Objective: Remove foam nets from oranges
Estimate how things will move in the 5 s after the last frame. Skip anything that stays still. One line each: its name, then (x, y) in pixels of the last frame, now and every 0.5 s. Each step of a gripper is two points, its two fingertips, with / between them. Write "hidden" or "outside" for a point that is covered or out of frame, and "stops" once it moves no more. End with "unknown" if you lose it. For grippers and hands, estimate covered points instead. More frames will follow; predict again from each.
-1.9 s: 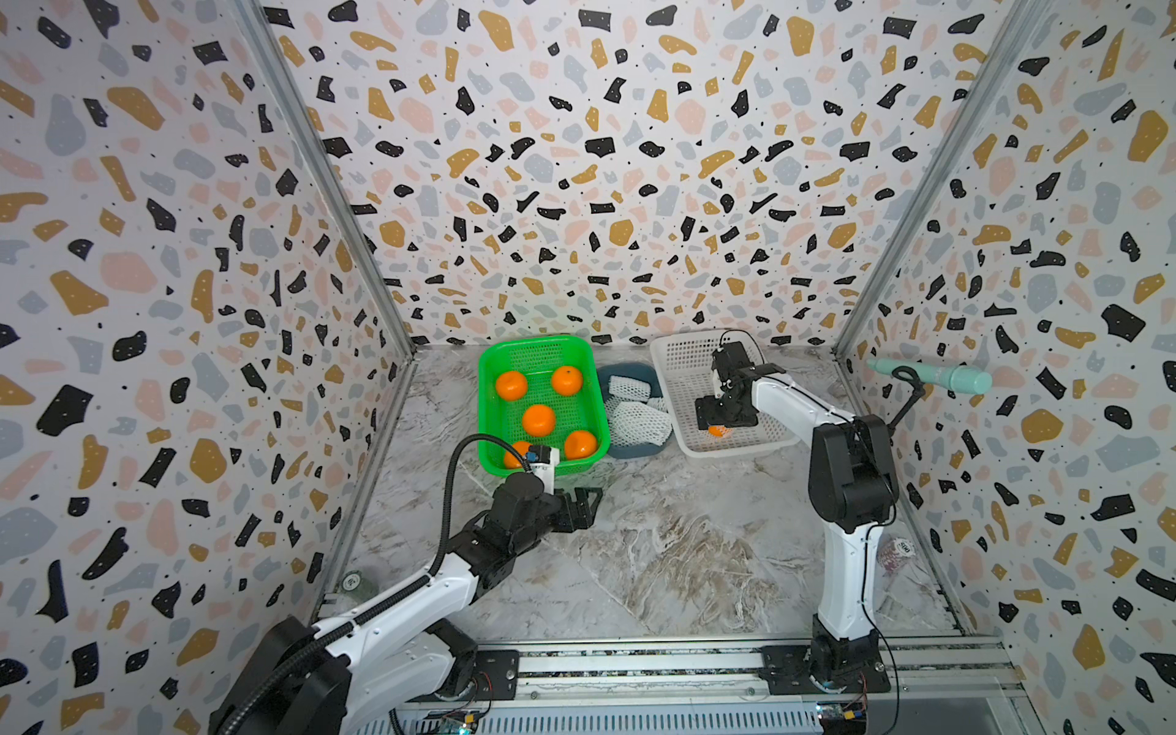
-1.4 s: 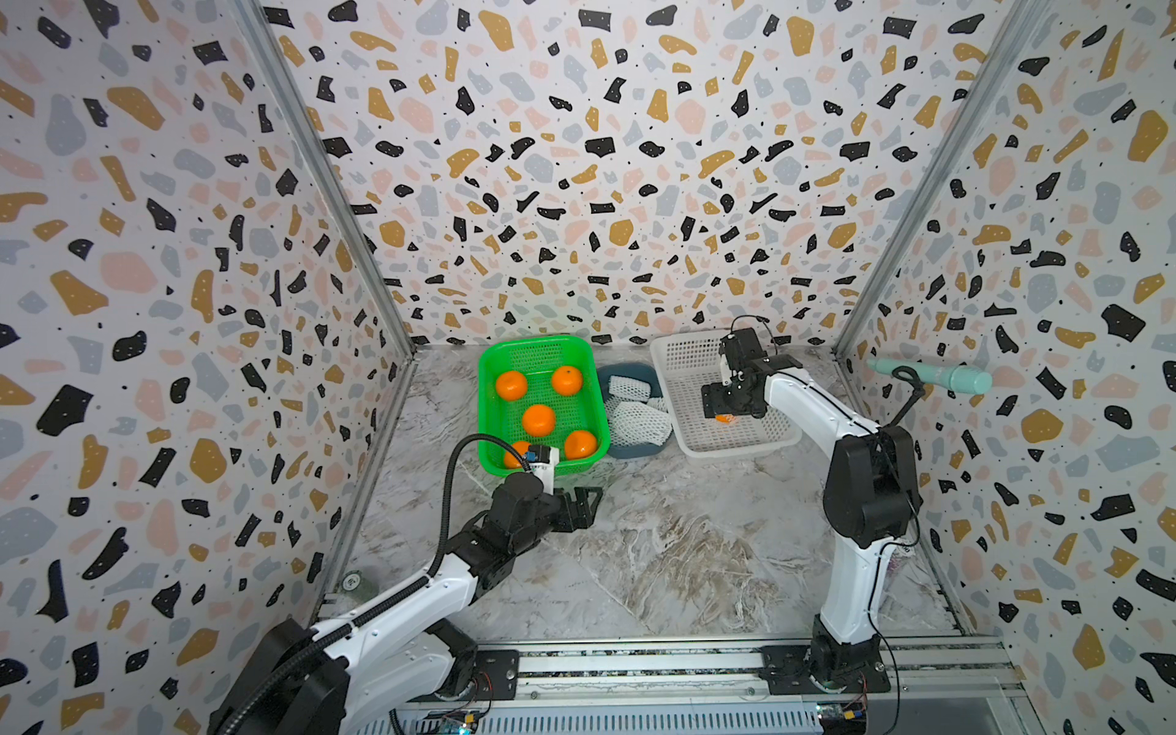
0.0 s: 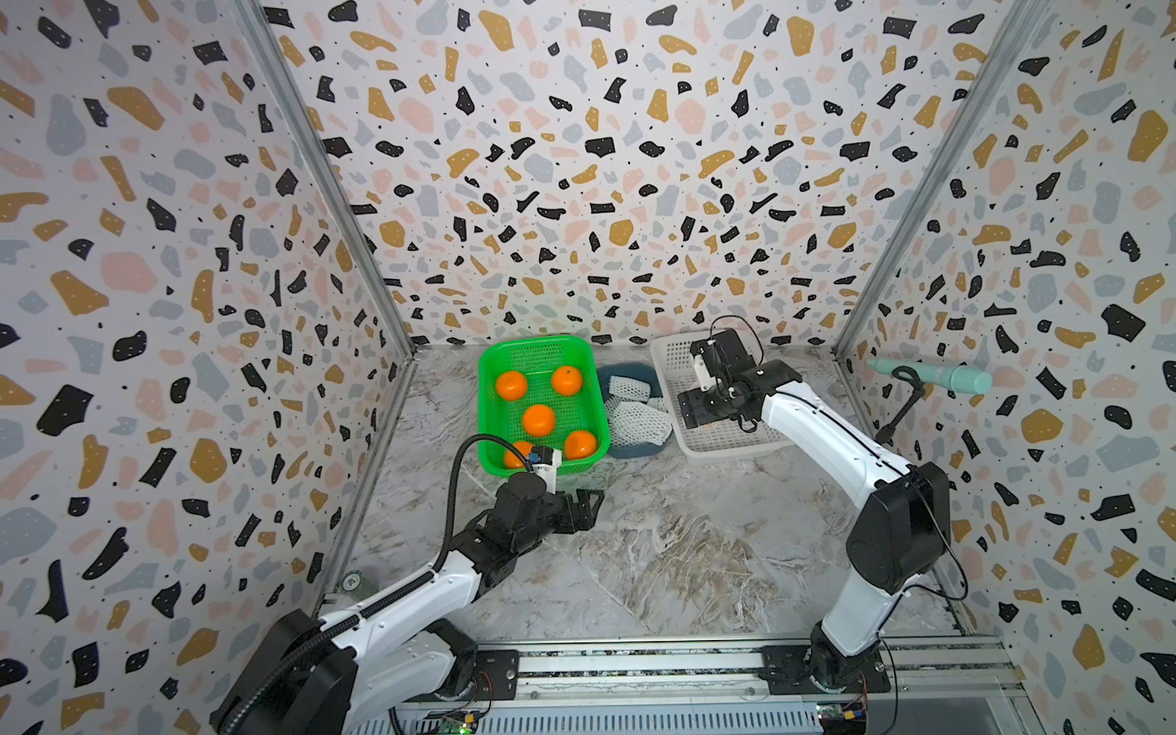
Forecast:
orange: (698, 410) (667, 464) (653, 501) (653, 514) stops
white foam net: (700, 406) (669, 462) (656, 501) (656, 514) stops
left gripper: (605, 494)/(595, 524) (598, 489)/(590, 521) (593, 488)/(585, 522) (588, 500)/(579, 535) (609, 527)/(597, 560) (631, 553)/(615, 585) (641, 552)/(627, 582) (648, 543)/(636, 573) (652, 538)/(641, 568) (647, 529)/(646, 554) (643, 521)/(650, 542)
right gripper: (687, 423)/(711, 406) (655, 478)/(674, 455) (639, 517)/(650, 490) (636, 531)/(642, 501) (637, 528)/(642, 498) (637, 524)/(643, 495) (639, 521)/(641, 493) stops

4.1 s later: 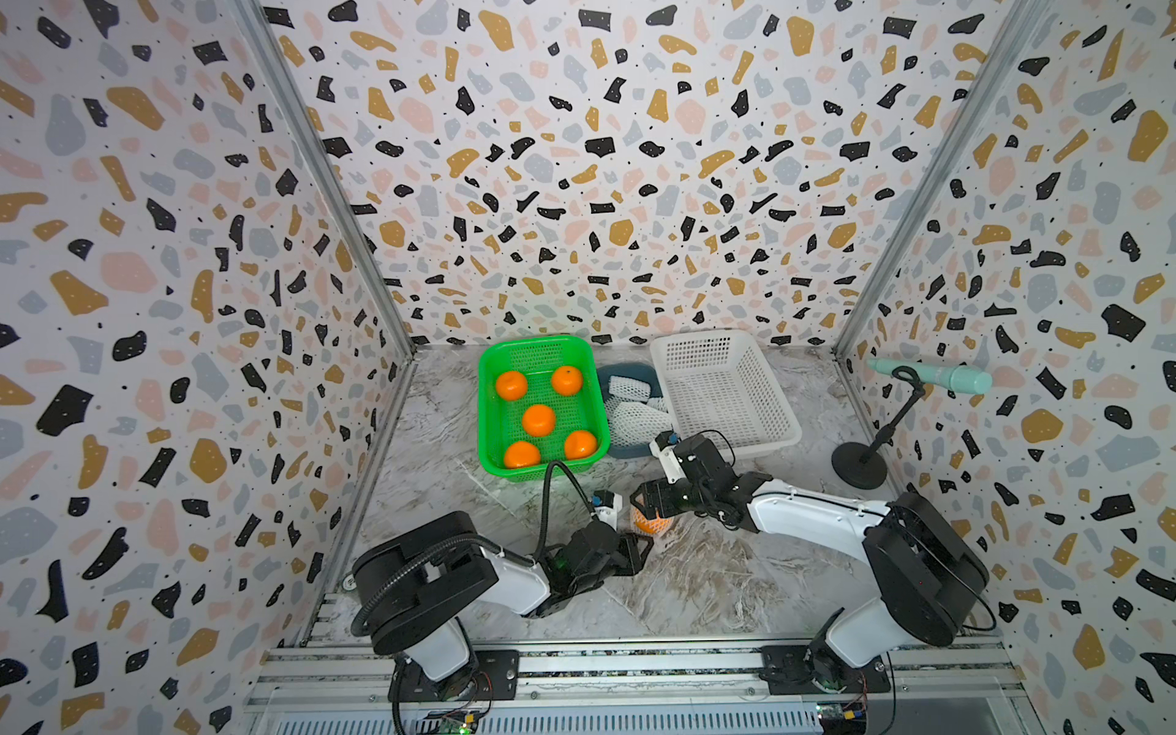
left gripper: (652, 538)/(641, 568) (646, 527)/(647, 551) (643, 520)/(651, 541) (642, 517)/(652, 538) (641, 516)/(650, 538) (641, 514)/(650, 538) (641, 514)/(650, 537) (639, 513)/(647, 537) (639, 513)/(647, 537) (646, 507)/(649, 531) (653, 500)/(650, 526)

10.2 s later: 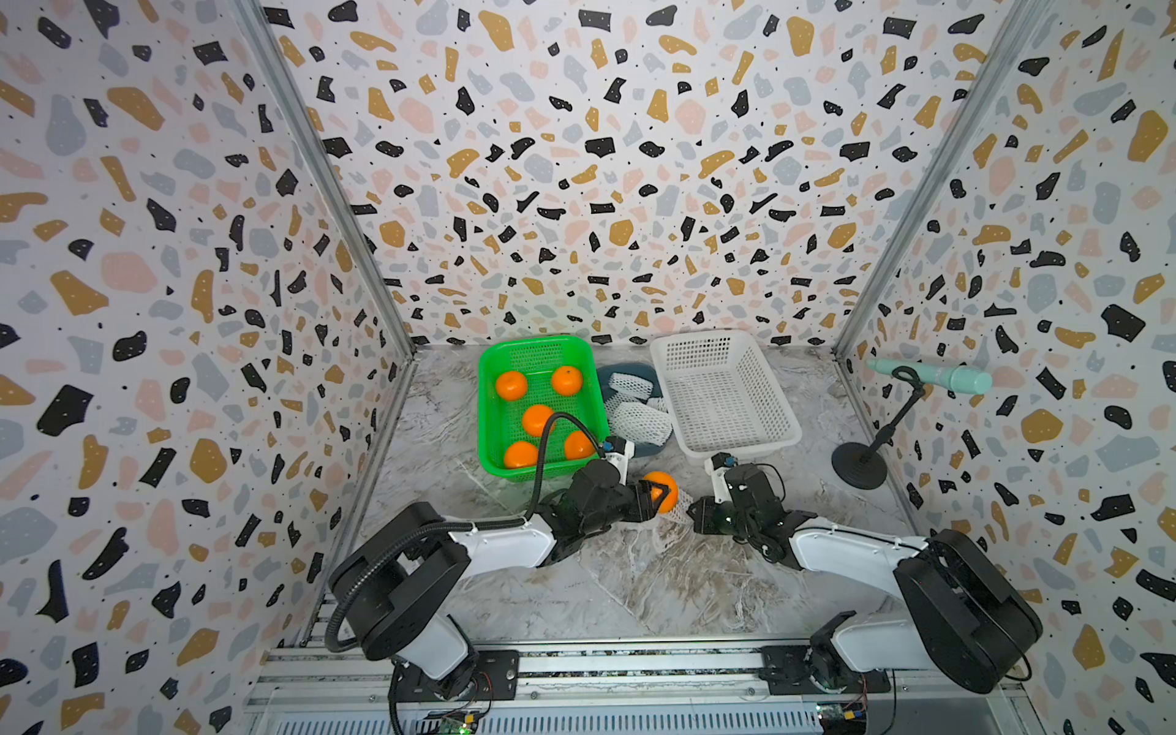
orange: (660, 492) (657, 494) (651, 505) (635, 529) (627, 534) (627, 533) (627, 531) (627, 529) (621, 524) (611, 519) (605, 519)
white foam net: (673, 505) (671, 507) (663, 516) (655, 528) (649, 523) (648, 522) (647, 521) (647, 520) (653, 512) (653, 472) (644, 438)
left gripper: (667, 487)/(656, 511) (664, 487)/(653, 512) (659, 495)/(648, 519) (649, 506)/(638, 532) (641, 512)/(630, 537) (638, 516)/(627, 541) (636, 520)/(625, 545) (633, 523)/(622, 548) (628, 517)/(616, 543) (618, 514)/(606, 540) (613, 515)/(602, 541)
right gripper: (689, 514)/(685, 507) (685, 516)/(681, 508) (673, 521)/(669, 514) (666, 526)/(662, 518) (662, 525)/(658, 518) (662, 522)/(659, 514) (663, 519)/(659, 511) (663, 516)/(660, 509) (669, 510)/(665, 502) (669, 472)/(666, 465) (656, 444)/(653, 435)

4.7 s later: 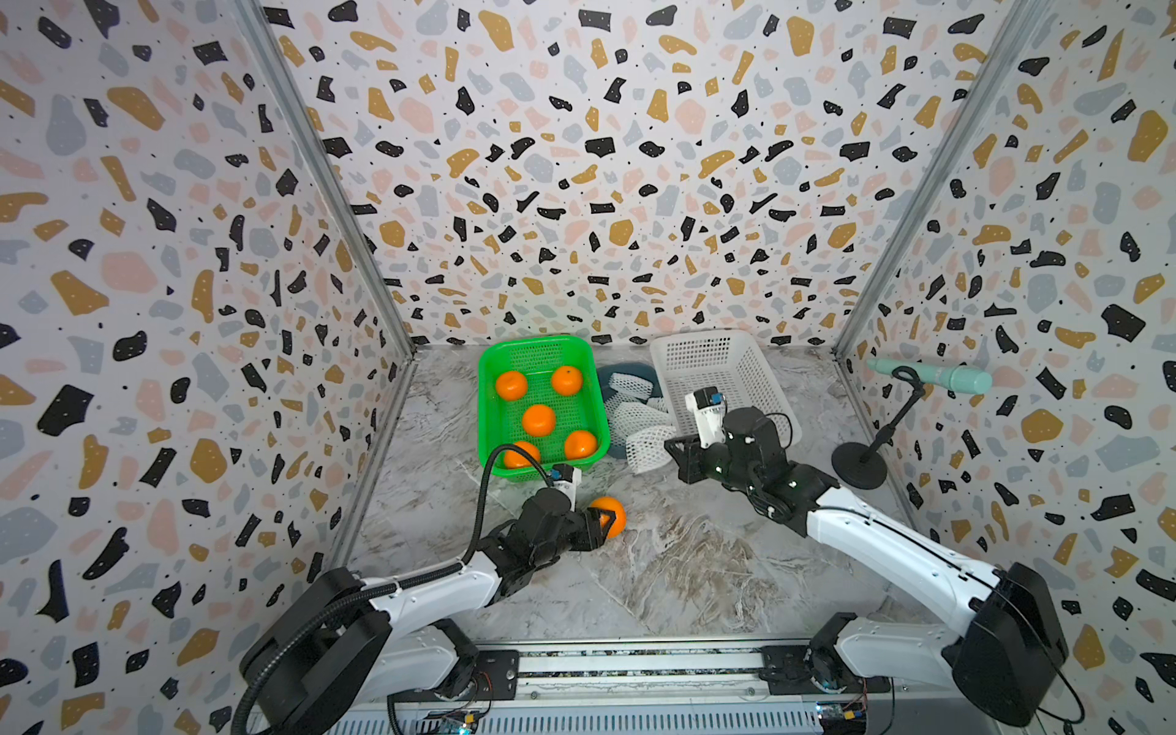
orange: (606, 518) (605, 519) (603, 520) (602, 520) (600, 520) (598, 517) (594, 479) (568, 421) (541, 392) (538, 374) (540, 382)
white foam net: (650, 448) (640, 431) (630, 414) (624, 401) stops
left gripper: (614, 514)/(603, 540) (612, 515)/(601, 541) (611, 516)/(600, 542) (610, 516)/(599, 542) (607, 516)/(596, 544) (605, 513)/(594, 540) (601, 475)/(590, 504) (574, 415)/(568, 443) (545, 382)/(546, 406) (542, 363)/(546, 386) (542, 358)/(551, 381)
right gripper: (667, 450)/(663, 443) (648, 440)/(646, 431) (629, 430)/(629, 418) (622, 427)/(620, 405) (627, 422)/(622, 400) (634, 417)/(627, 393) (654, 434)/(646, 410) (685, 469)/(673, 442) (694, 488)/(683, 460) (698, 499)/(687, 472) (698, 502)/(688, 474)

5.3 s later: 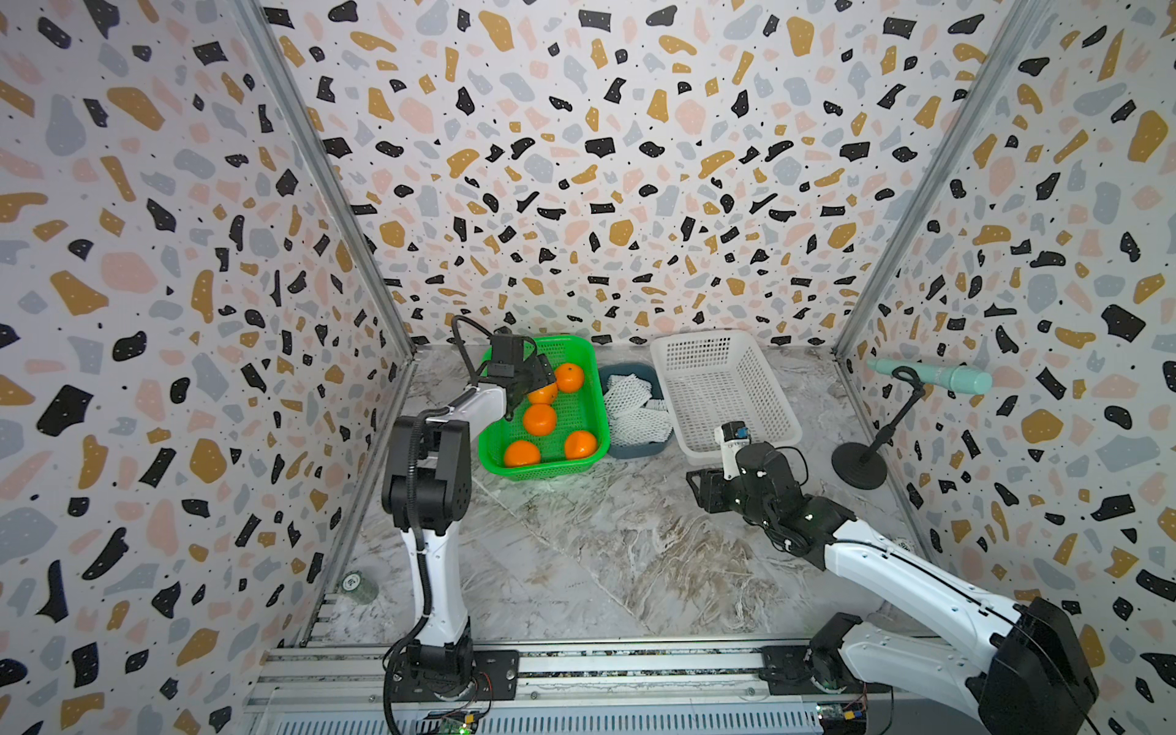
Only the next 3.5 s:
left gripper: (542, 356)/(553, 380) (526, 352)/(539, 377) (498, 384)/(512, 412) (469, 416)/(488, 440) (444, 457)/(486, 462) (444, 457)/(491, 459) stops
right gripper: (698, 502)/(689, 474) (720, 492)/(712, 463) (765, 476)/(764, 446) (778, 474)/(780, 446) (780, 494)/(785, 462) (771, 492)/(775, 458) (759, 484)/(760, 451) (755, 485)/(757, 452)

